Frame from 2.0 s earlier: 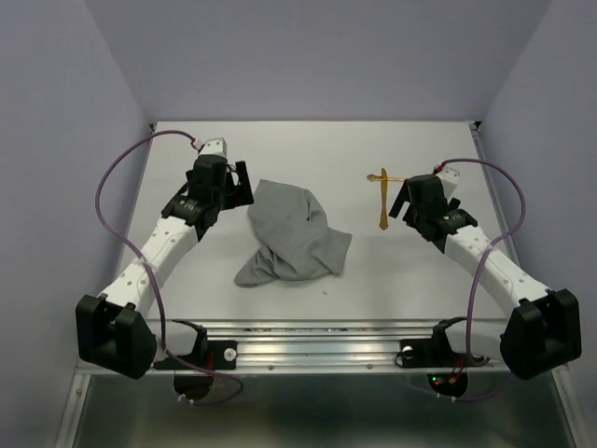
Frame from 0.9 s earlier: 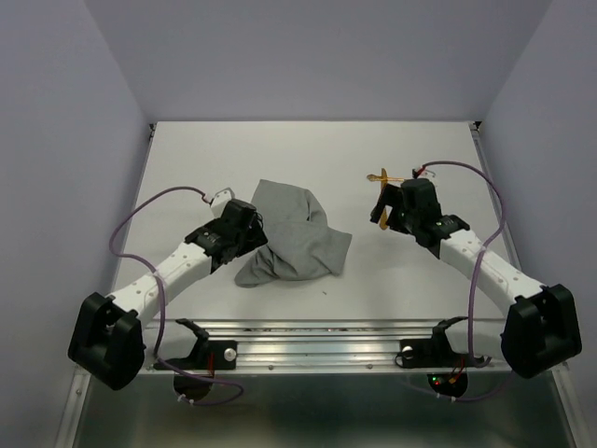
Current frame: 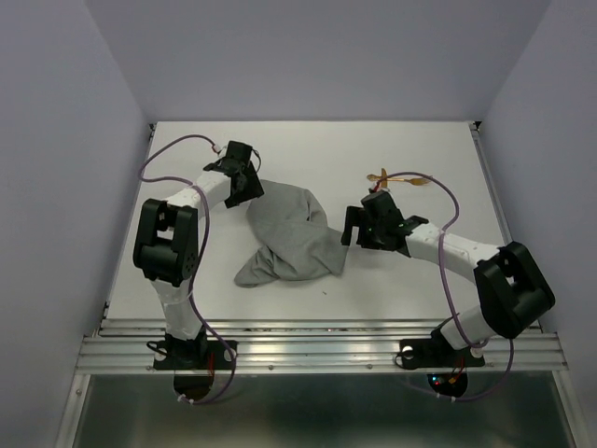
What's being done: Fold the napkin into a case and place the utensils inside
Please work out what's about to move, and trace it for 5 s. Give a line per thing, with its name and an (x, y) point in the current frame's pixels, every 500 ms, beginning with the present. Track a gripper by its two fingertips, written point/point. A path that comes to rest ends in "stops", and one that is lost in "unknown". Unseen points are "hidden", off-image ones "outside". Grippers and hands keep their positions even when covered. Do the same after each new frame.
grey cloth napkin: (292, 237) (292, 237) (293, 238) (293, 238) (294, 238) (294, 238) (294, 234) (299, 188) (295, 137) (291, 184) (294, 202)
robot's left gripper: (239, 203)/(257, 196) (248, 210)/(259, 206) (255, 208)/(255, 208) (251, 198)/(251, 198) (252, 195)/(252, 195) (253, 196)/(253, 196) (251, 193)/(251, 193) (242, 123)/(242, 123) (217, 89)/(217, 89) (231, 228)/(235, 226) (216, 239)/(229, 228)
robot's right gripper: (343, 239)/(370, 243) (338, 233)/(360, 236) (345, 233)/(345, 233) (355, 212)/(359, 213) (344, 238)/(359, 238) (346, 241)/(347, 241) (352, 230)/(352, 230) (368, 119)/(368, 119) (381, 90)/(381, 90) (365, 205)/(365, 205) (371, 237)/(371, 237)

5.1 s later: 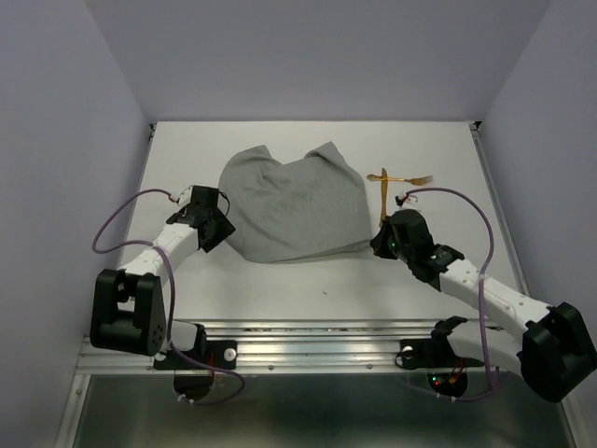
robot's left gripper: (216, 242)/(229, 232) (230, 236)/(244, 229) (224, 241)/(237, 234) (197, 249)/(209, 238) (206, 267)/(217, 256) (210, 255)/(211, 254) (213, 250)/(213, 250) (214, 246)/(214, 246) (215, 245)/(215, 245) (211, 255)/(227, 239) (218, 253)/(218, 252)
robot's right gripper: (372, 241)/(372, 241) (373, 242)/(373, 242) (375, 242)/(375, 242) (380, 245)/(380, 245) (379, 244)/(379, 244) (378, 244)/(378, 244) (370, 247)/(395, 255) (365, 257)/(379, 266) (373, 263)/(373, 263) stops

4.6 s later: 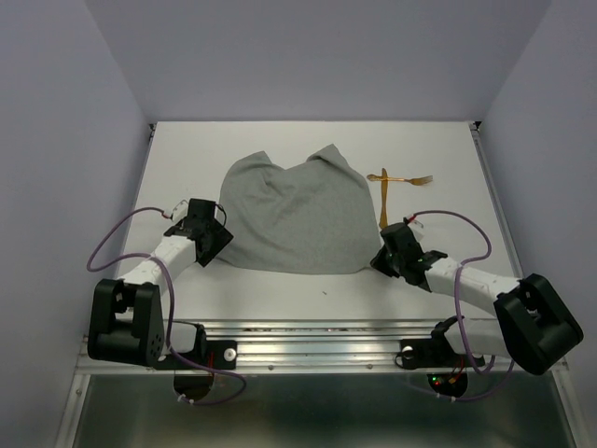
grey cloth napkin: (298, 217) (298, 209) (291, 192) (276, 162) (282, 182) (287, 202) (292, 215) (292, 205) (292, 204) (292, 214) (291, 224)
robot's left gripper: (212, 256)/(227, 241) (218, 253)/(218, 253) (202, 173)/(202, 173) (163, 105)/(163, 105) (121, 95)/(121, 95) (177, 126)/(177, 126) (208, 156)/(208, 156) (211, 147)/(211, 147) (213, 142)/(213, 142) (212, 185)/(212, 185) (211, 225)/(211, 225)
robot's right gripper: (373, 262)/(373, 262) (373, 262)/(373, 262) (374, 196)/(374, 196) (402, 117)/(402, 117) (437, 98)/(437, 98) (386, 119)/(386, 119) (372, 141)/(372, 141) (363, 126)/(363, 126) (359, 128)/(359, 128) (368, 171)/(368, 171) (368, 206)/(368, 206)

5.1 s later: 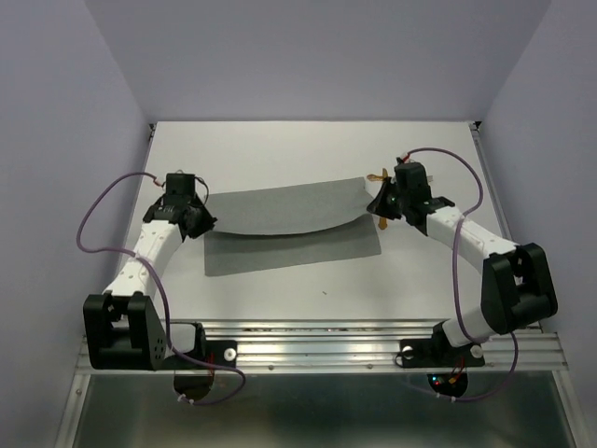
robot's left gripper: (210, 226)/(210, 226) (213, 243)/(213, 243) (216, 250)/(216, 250) (210, 250)/(210, 250) (208, 250)/(208, 250) (204, 243)/(204, 243) (196, 263)/(217, 241) (205, 222)/(217, 211) (254, 201)/(261, 196) (271, 198)/(276, 195) (262, 197)/(266, 194)
robot's right gripper: (367, 208)/(367, 208) (369, 219)/(369, 219) (371, 234)/(371, 234) (370, 238)/(370, 238) (369, 241)/(369, 241) (368, 237)/(368, 237) (358, 244)/(380, 250) (364, 210)/(368, 211) (316, 194)/(318, 194) (289, 198)/(289, 198) (318, 193)/(319, 193)

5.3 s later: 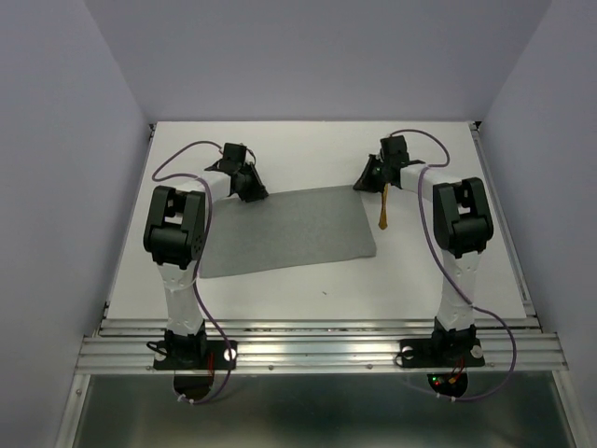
robot's left gripper: (262, 197)/(266, 194) (248, 198)/(254, 195) (240, 194)/(248, 191) (224, 205)/(232, 201) (214, 207)/(221, 202) (202, 206)/(209, 201) (200, 204)/(209, 198) (186, 233)/(206, 222) (194, 238)/(207, 232) (202, 232)/(202, 232) (204, 223)/(204, 223)
robot's right gripper: (355, 187)/(355, 188) (360, 188)/(360, 188) (330, 180)/(331, 180) (329, 195)/(331, 195) (338, 203)/(340, 204) (339, 203)/(340, 204) (341, 206)/(343, 207) (341, 204)/(352, 207) (358, 195)/(371, 198) (374, 217)/(386, 220) (364, 238)/(371, 240)

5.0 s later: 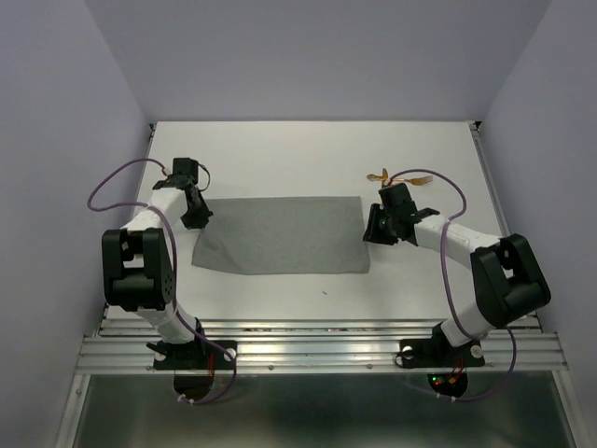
grey cloth napkin: (283, 235) (294, 235) (311, 234) (316, 233) (321, 233) stops
robot's left gripper: (203, 226)/(203, 226) (238, 208)/(238, 208) (294, 202)/(294, 202) (325, 211)/(325, 211) (341, 206)/(341, 206) (352, 209)/(352, 209) (353, 212)/(353, 212) (348, 213)/(363, 208) (327, 199)/(339, 195) (296, 233)/(306, 229) (295, 232)/(304, 228)
robot's right gripper: (365, 238)/(372, 239) (363, 232)/(364, 232) (360, 230)/(360, 230) (356, 230)/(356, 230) (355, 230)/(356, 230) (357, 231)/(358, 231) (357, 231)/(358, 231) (363, 231)/(367, 233) (382, 224)/(390, 226) (335, 228)/(343, 228) (320, 229)/(326, 229)

